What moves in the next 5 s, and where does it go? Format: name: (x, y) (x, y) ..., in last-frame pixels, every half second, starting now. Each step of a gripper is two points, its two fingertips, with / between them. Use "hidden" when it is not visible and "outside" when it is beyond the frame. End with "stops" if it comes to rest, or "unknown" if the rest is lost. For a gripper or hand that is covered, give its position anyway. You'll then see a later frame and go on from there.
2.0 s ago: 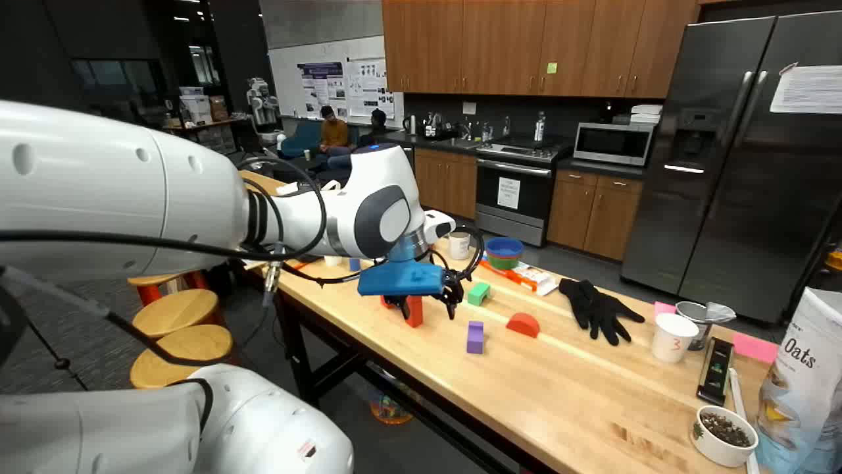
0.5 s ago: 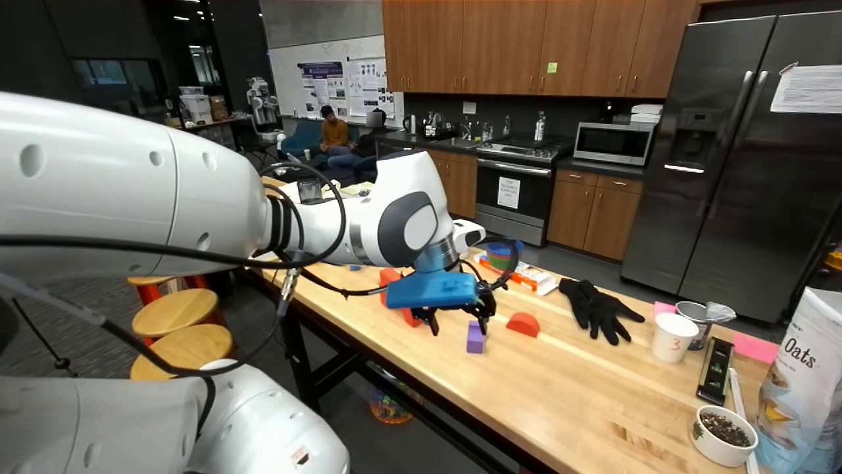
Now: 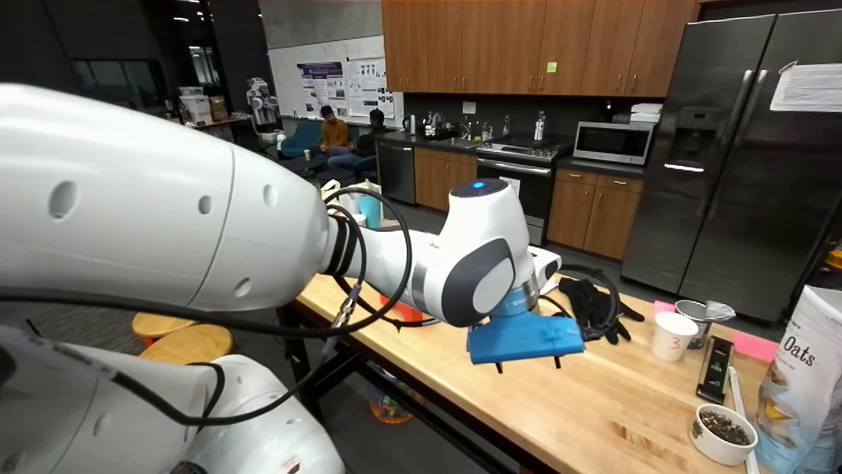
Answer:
gripper: (556, 365)/(504, 370) (563, 366)/(512, 373) (558, 318)/(512, 331) (520, 310)/(482, 322) (500, 327)/(463, 335) (491, 322)/(455, 329) (509, 307)/(473, 316) (505, 309)/(469, 317) (492, 326)/(456, 326) (491, 336)/(455, 334) (486, 339)/(451, 335)

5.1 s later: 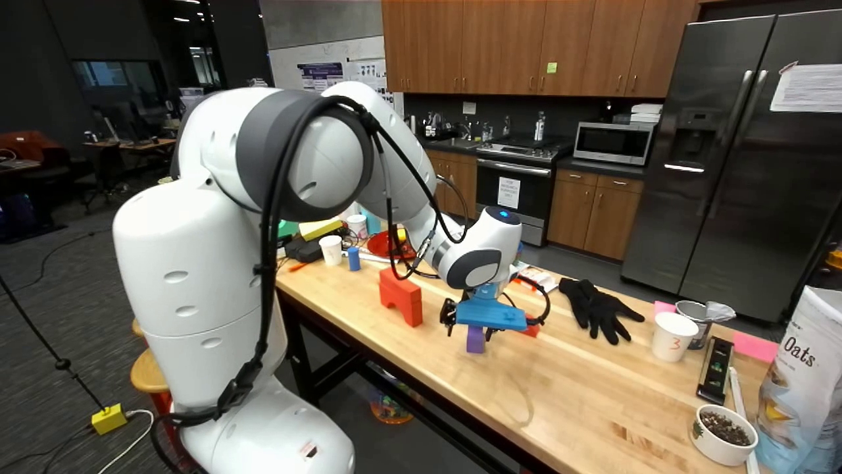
purple foam block: (475, 337) (475, 337) (468, 337) (468, 336) (470, 335) (478, 329) (489, 315) (499, 307) hidden hidden hidden
gripper: (486, 339)/(451, 335) (485, 341)/(451, 335) (474, 342)/(455, 338) (471, 341)/(453, 337) (471, 338)/(457, 335) (483, 334)/(467, 331) (493, 318)/(477, 317) (504, 310)/(488, 313) stops

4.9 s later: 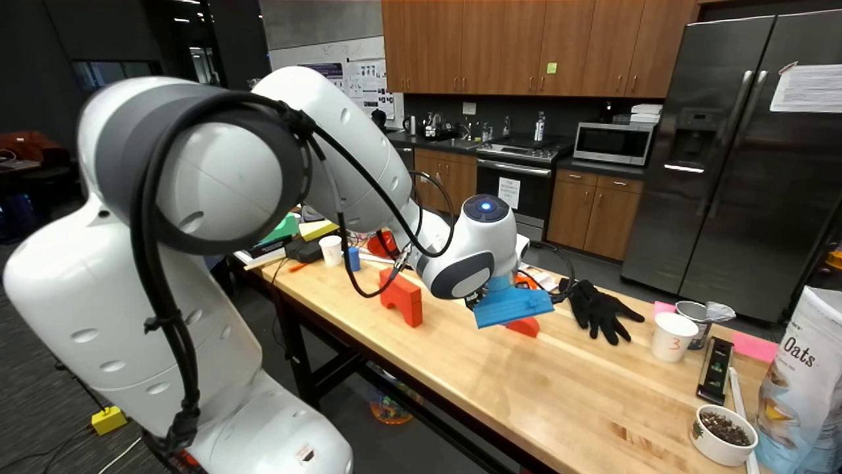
purple foam block: hidden hidden (504, 287) (499, 286) (495, 283) (493, 280) (492, 275) (489, 272) (483, 277) (483, 282) (487, 282)
gripper: (508, 314)/(492, 318) (512, 299)/(496, 304) (511, 284)/(497, 290) (500, 286)/(487, 291) (497, 284)/(485, 290) (497, 283)/(486, 289) (498, 273)/(487, 280) (495, 270)/(486, 278) (486, 278)/(477, 285) stops

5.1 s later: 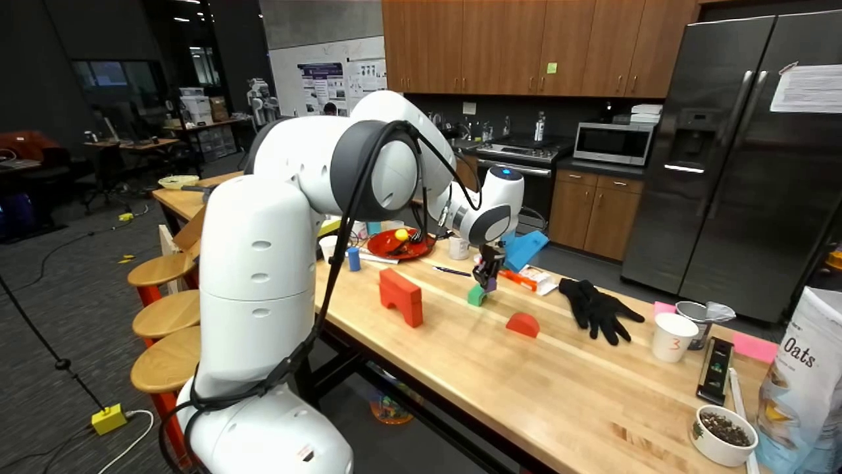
purple foam block: (488, 282) (488, 282) (488, 285) (492, 289) (497, 290) (502, 292) stops

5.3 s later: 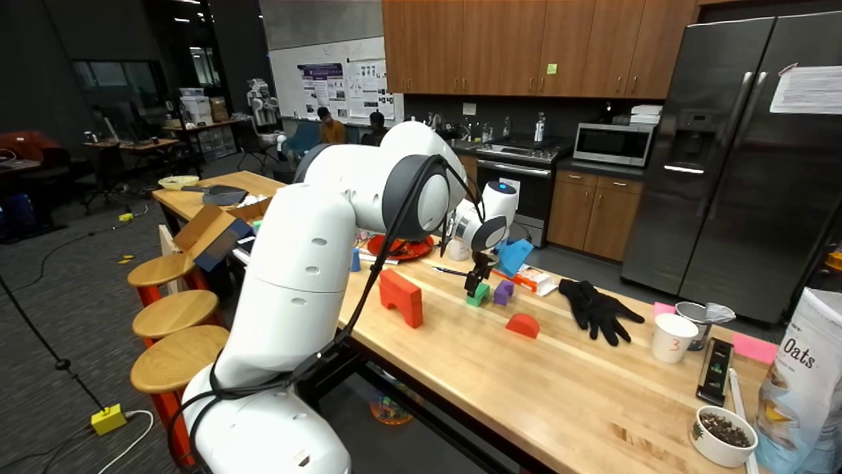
purple foam block: (504, 292) (503, 293) (503, 293) (507, 294) (521, 295) stops
green foam block: (478, 294) (479, 294) (480, 294) (486, 294) (504, 296) (513, 292) (520, 292) (526, 294) (535, 292) (538, 292) (529, 286)
gripper: (484, 278)/(471, 295) (481, 280)/(468, 296) (478, 283)/(468, 297) (482, 284)/(472, 297) (501, 286)/(491, 299) (511, 282)/(501, 296) (520, 281)/(508, 296) (524, 282)/(512, 297) (535, 280)/(522, 297) (538, 280)/(524, 297) (530, 272)/(516, 289)

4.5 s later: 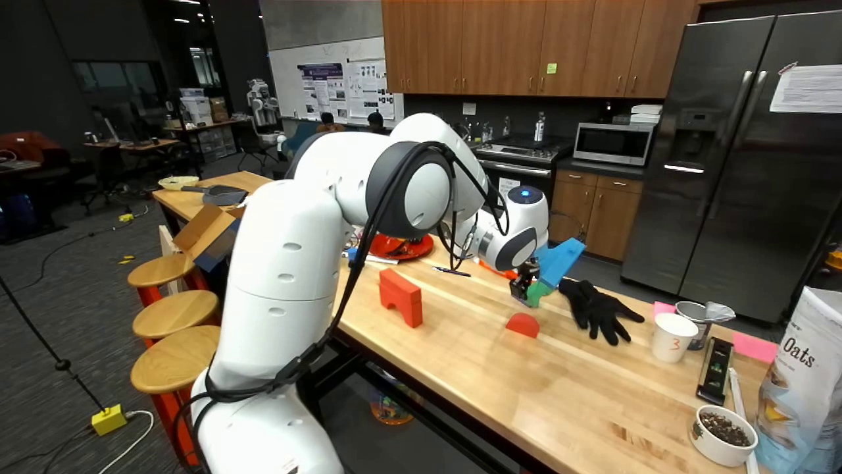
green foam block: (538, 292) (528, 286) (520, 281) (521, 286) (522, 290) (523, 289) (524, 288) (516, 296) stops
gripper: (538, 280)/(524, 297) (529, 272)/(515, 289) (517, 269)/(503, 286) (518, 276)/(504, 293) (524, 276)/(510, 293) (530, 272)/(516, 290) (526, 275)/(512, 292) (521, 274)/(503, 296) (520, 275)/(502, 297) (521, 276)/(503, 297) (533, 278)/(515, 300)

